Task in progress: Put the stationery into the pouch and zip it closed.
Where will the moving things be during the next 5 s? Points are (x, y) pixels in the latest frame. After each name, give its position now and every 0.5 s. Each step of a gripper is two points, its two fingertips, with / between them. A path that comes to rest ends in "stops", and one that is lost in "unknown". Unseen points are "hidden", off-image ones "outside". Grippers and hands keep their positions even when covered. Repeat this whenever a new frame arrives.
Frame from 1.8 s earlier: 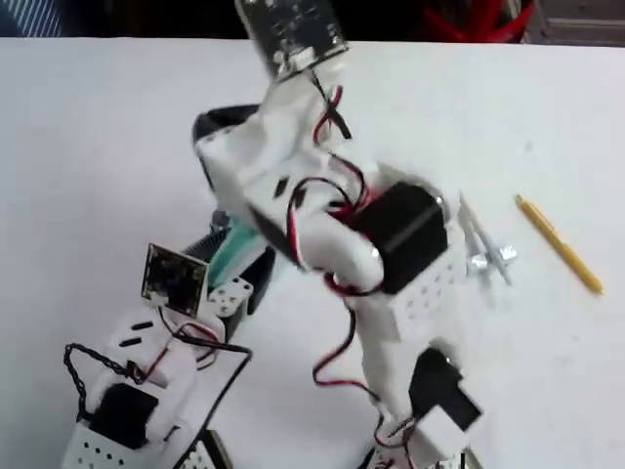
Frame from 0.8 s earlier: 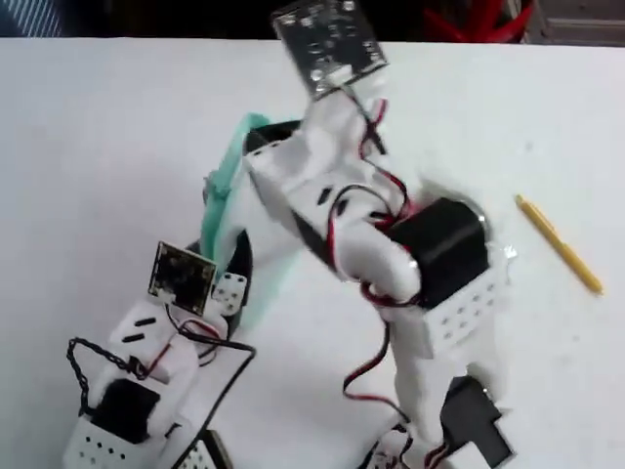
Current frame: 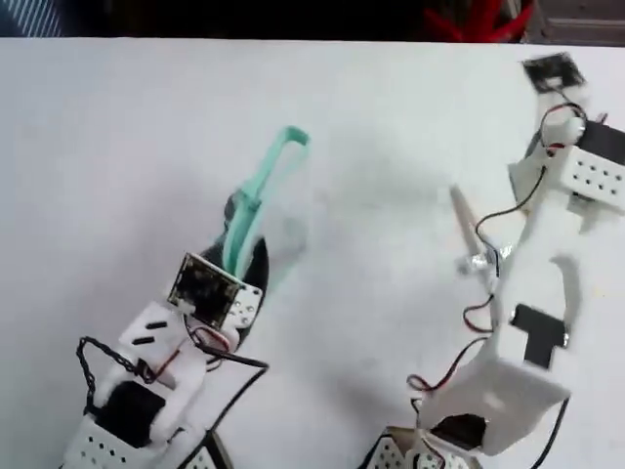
white pen: (481, 234) (481, 234) (480, 230) (472, 151) (344, 92) (281, 70) (289, 59) (289, 118) (296, 141) hidden hidden
left gripper: (235, 230)/(264, 235) (235, 230)/(264, 235) (235, 230)/(264, 235) (235, 230)/(264, 235) (235, 230)/(264, 235) (235, 230)/(264, 235) (235, 230)/(264, 235) (237, 233)/(277, 241) (237, 234)/(279, 242) (237, 235)/(283, 246) (237, 237)/(288, 252)
right gripper: (527, 161)/(555, 161) (476, 180)/(504, 177) (454, 189)/(473, 186) (453, 128)/(466, 124) (326, 111)/(342, 98) (240, 36)/(266, 26) (263, 26)/(286, 20) (266, 91)/(290, 85) (282, 113)/(305, 111) (344, 134)/(367, 135) (434, 162)/(460, 164)

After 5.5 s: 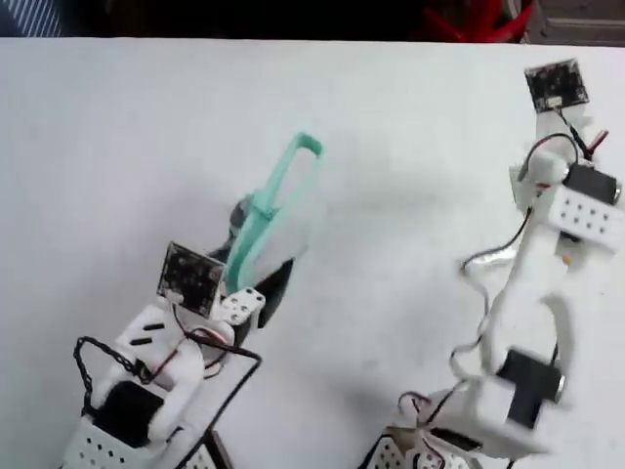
yellow pen: (560, 244) (560, 240) (560, 236) (506, 207) (416, 161) (326, 114) (285, 120) (279, 151) hidden hidden hidden
left gripper: (236, 239)/(294, 258) (234, 239)/(290, 253) (232, 238)/(286, 249) stops
right gripper: (523, 191)/(553, 193) (527, 195)/(549, 196) (532, 200)/(546, 198) (485, 168)/(499, 166) (406, 111)/(424, 111) (326, 54)/(348, 56) (285, 65)/(307, 67) (269, 118)/(296, 113) (286, 125)/(340, 106) (481, 177)/(518, 174) (504, 242)/(535, 244)

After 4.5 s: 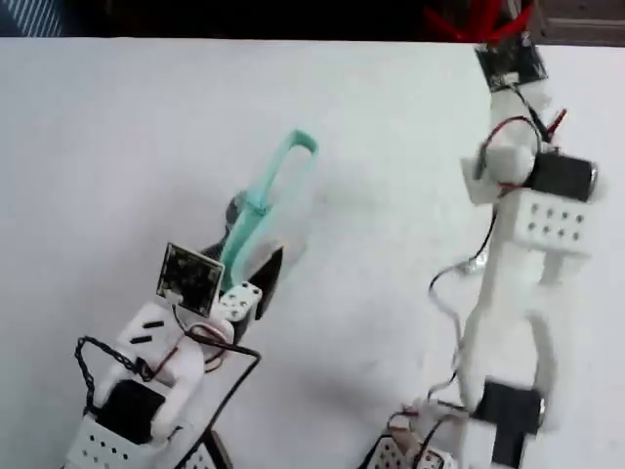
small wrapped eraser: (488, 259) (488, 259) (488, 259) (488, 259) (488, 256) (489, 253) (501, 205) (415, 115) (297, 97) (301, 120) (298, 120)
right gripper: (481, 177)/(518, 174) (504, 242)/(535, 244) (496, 243)/(524, 254) (489, 243)/(513, 261) (488, 238)/(508, 263) (489, 238)/(505, 260) (499, 187)/(516, 207) (402, 98)/(430, 99) (282, 87)/(310, 78) (289, 112)/(315, 102) (287, 113)/(313, 102)

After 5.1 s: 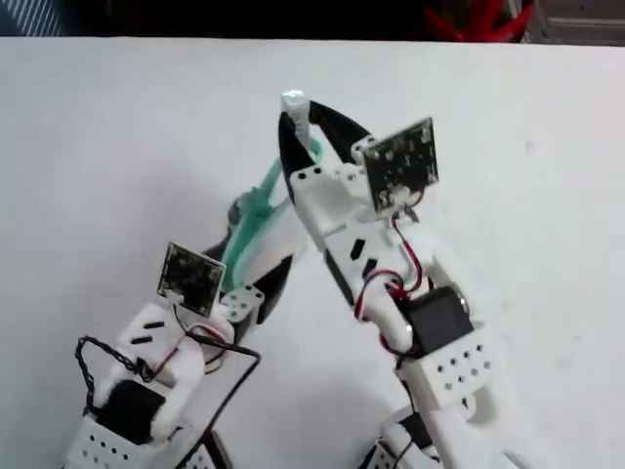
translucent pouch with teal zipper: (270, 214) (265, 214) (267, 214) (263, 214) (257, 212) (263, 211) (267, 210) (271, 208) (275, 207) (275, 207) (277, 202)
small wrapped eraser: (296, 118) (283, 144) hidden hidden hidden hidden hidden hidden hidden hidden hidden
left gripper: (230, 237)/(292, 254) (230, 237)/(292, 254) (230, 237)/(285, 249) (230, 237)/(273, 243) (229, 237)/(271, 242) (233, 237)/(270, 246) (235, 237)/(271, 244) stops
right gripper: (284, 111)/(311, 101) (271, 139)/(296, 129) (262, 146)/(320, 116) (239, 191)/(288, 158) (225, 191)/(240, 183) (243, 176)/(255, 167) (276, 151)/(303, 138) (310, 126)/(351, 109) (343, 102)/(398, 80) (291, 148)/(334, 135) (282, 136)/(304, 129)

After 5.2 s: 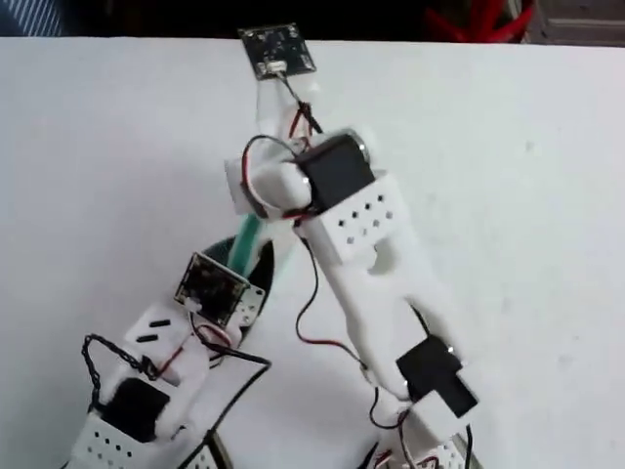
translucent pouch with teal zipper: (278, 199) (308, 176) (319, 210) (330, 244) (332, 257) stops
left gripper: (240, 235)/(270, 239) (188, 231)/(252, 242) (187, 226)/(250, 235) (186, 222)/(249, 227) (186, 218)/(243, 221) (167, 211)/(198, 213) (106, 231)/(112, 231) (79, 252)/(86, 252) (105, 252)/(112, 252) (138, 267)/(146, 267) (153, 314)/(161, 315)
right gripper: (278, 132)/(292, 127) (326, 98)/(338, 95) (352, 140)/(364, 138) (377, 183)/(389, 182) (402, 196)/(416, 194) (431, 172)/(447, 169) (429, 186)/(441, 182) (447, 278)/(456, 274) (436, 291)/(445, 288) (399, 261)/(407, 259) (380, 306)/(389, 303)

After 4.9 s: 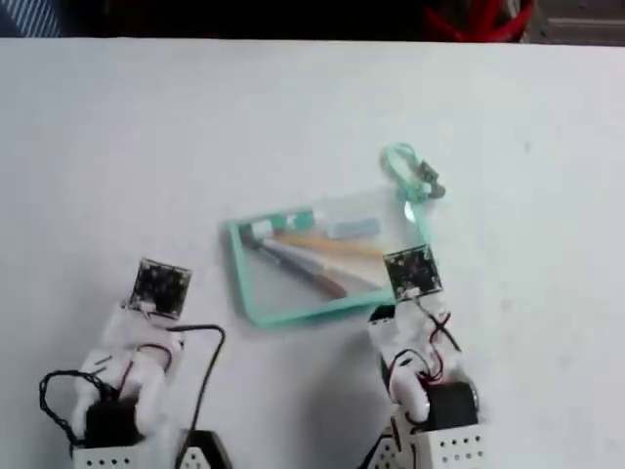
left gripper: (152, 310)/(160, 311) (156, 329)/(164, 330) stops
right gripper: (381, 307)/(390, 304) (379, 304)/(388, 301) (380, 318)/(389, 315) (381, 323)/(390, 320) stops

